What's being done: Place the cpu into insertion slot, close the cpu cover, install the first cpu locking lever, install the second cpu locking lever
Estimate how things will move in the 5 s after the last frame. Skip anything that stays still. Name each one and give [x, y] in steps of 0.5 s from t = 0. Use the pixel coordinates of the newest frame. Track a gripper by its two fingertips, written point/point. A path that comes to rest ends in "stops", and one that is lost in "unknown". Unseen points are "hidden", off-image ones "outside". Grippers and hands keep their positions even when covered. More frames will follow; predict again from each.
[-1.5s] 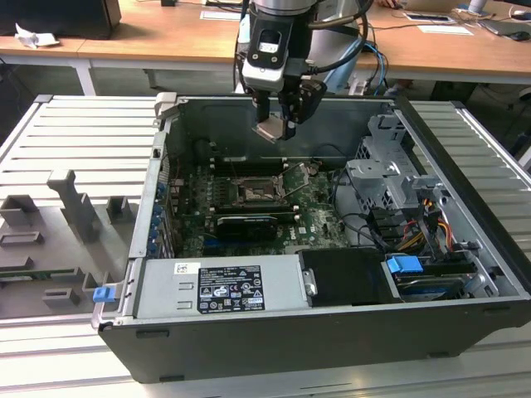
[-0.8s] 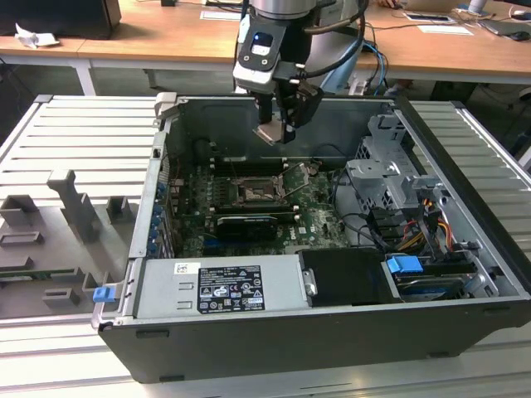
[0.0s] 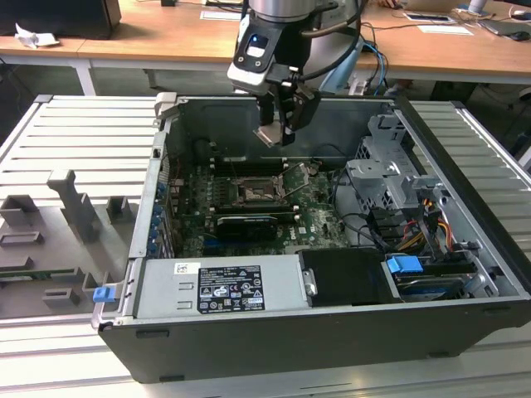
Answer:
gripper: [285, 146]/[268, 130] [284, 147]/[267, 131] [284, 147]/[267, 132] [284, 148]/[267, 132] [284, 148]/[268, 132] [284, 149]/[268, 133] [283, 150]/[269, 133] [283, 151]/[269, 134] [282, 153]/[270, 136] stops

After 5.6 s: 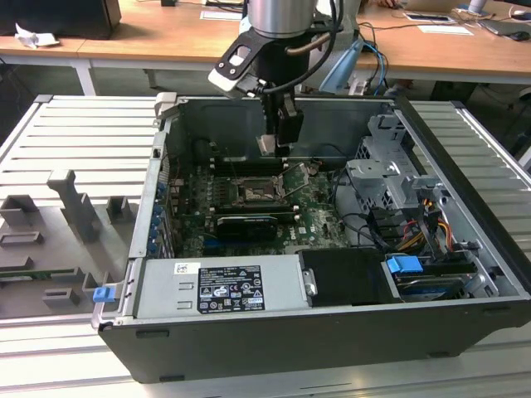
square silver CPU: [272, 144] [272, 149] [271, 152] [271, 154] [271, 156] [271, 159] [270, 161] [270, 163] stops
gripper: [280, 158]/[273, 140] [279, 164]/[274, 146] [279, 166]/[273, 148] [279, 168]/[273, 150] [278, 170]/[273, 152] [278, 172]/[273, 154] [277, 175]/[272, 156] stops

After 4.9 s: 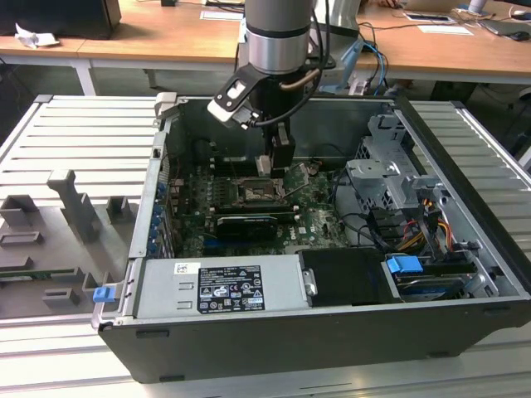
square silver CPU: [269, 165] [268, 167] [268, 168] [268, 169] [268, 170] [267, 171] [266, 172] [264, 174] [262, 177] [261, 179] [260, 180]
gripper: [276, 178]/[271, 160] [276, 181]/[271, 162] [275, 182]/[270, 164] [274, 183]/[270, 165] [274, 183]/[270, 165] [273, 185]/[269, 167] [272, 186]/[268, 168] [269, 188]/[265, 170] [267, 190]/[264, 172] [266, 191]/[263, 174] [264, 194]/[261, 176]

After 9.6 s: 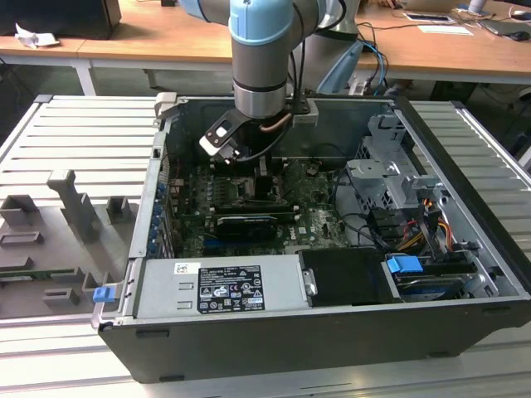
gripper: [261, 200]/[259, 183] [261, 200]/[259, 183] [261, 201]/[259, 184] [261, 201]/[260, 184] [261, 202]/[259, 183] [262, 201]/[259, 181] [262, 198]/[260, 184] [261, 189]/[261, 189] stops

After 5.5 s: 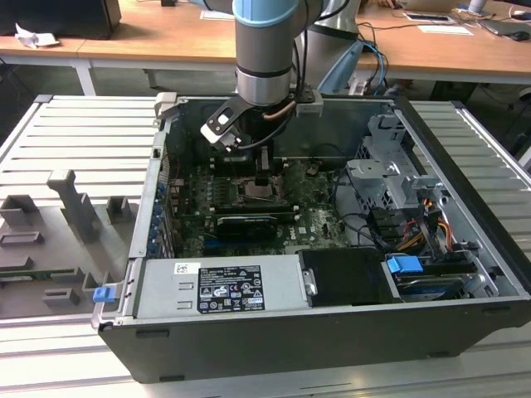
gripper: [262, 185]/[262, 185] [262, 183]/[262, 183] [262, 182]/[262, 182] [263, 180]/[262, 179] [263, 177]/[263, 177] [265, 177]/[265, 176] [266, 172]/[266, 172] [267, 169]/[267, 169] [268, 166]/[268, 166] [272, 161]/[272, 161] [276, 159]/[276, 159]

